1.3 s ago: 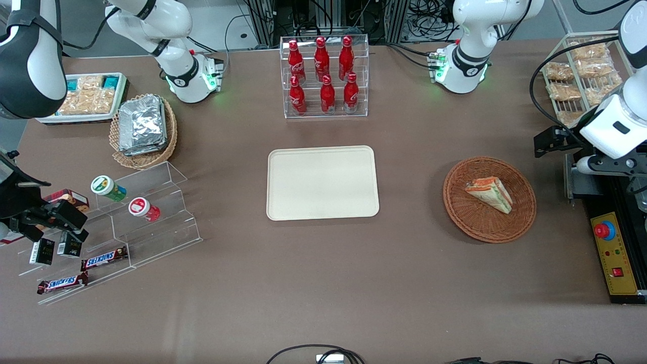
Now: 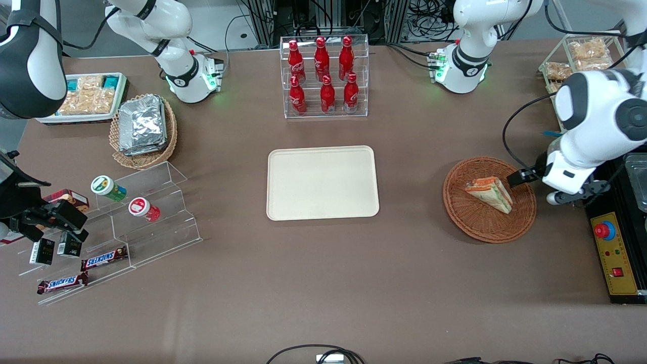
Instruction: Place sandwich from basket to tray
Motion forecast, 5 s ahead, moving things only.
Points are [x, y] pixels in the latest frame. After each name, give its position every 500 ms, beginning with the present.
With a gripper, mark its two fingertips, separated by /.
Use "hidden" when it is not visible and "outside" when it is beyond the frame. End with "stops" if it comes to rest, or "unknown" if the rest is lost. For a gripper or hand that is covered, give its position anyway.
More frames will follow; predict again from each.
wrapped triangular sandwich: [490, 193] [490, 193] [490, 193] [490, 193] [491, 193] [496, 191] [498, 188] [471, 186] [417, 183] [377, 172] [365, 173]
gripper: [513, 184]/[543, 175] [504, 188]/[527, 174] [496, 193]/[513, 176] [489, 197]/[504, 179] [487, 198]/[497, 183] [490, 196]/[495, 189] [506, 186]/[510, 182] [468, 183]/[474, 182] [413, 170]/[420, 170] [374, 159]/[380, 160] [359, 163]/[365, 163]

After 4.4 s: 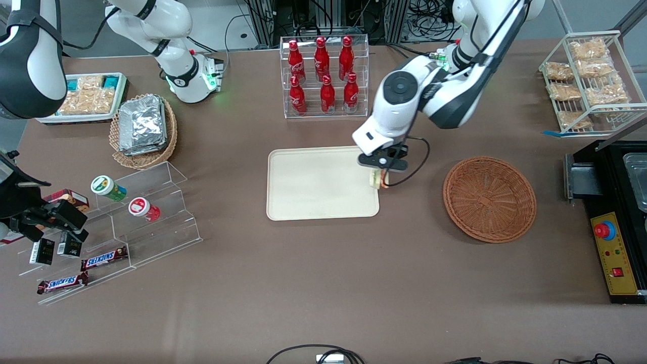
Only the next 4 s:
wrapped triangular sandwich: [378, 172] [366, 173] [357, 172] [352, 171] [351, 170] hidden [351, 170] stops
gripper: [376, 160]/[382, 161] [360, 162]/[365, 163] [353, 165]/[358, 166] [345, 165]/[361, 166] [339, 171]/[366, 173] [365, 197]/[393, 189] [410, 213]/[439, 199] [442, 213]/[472, 198] [502, 183]/[539, 173]

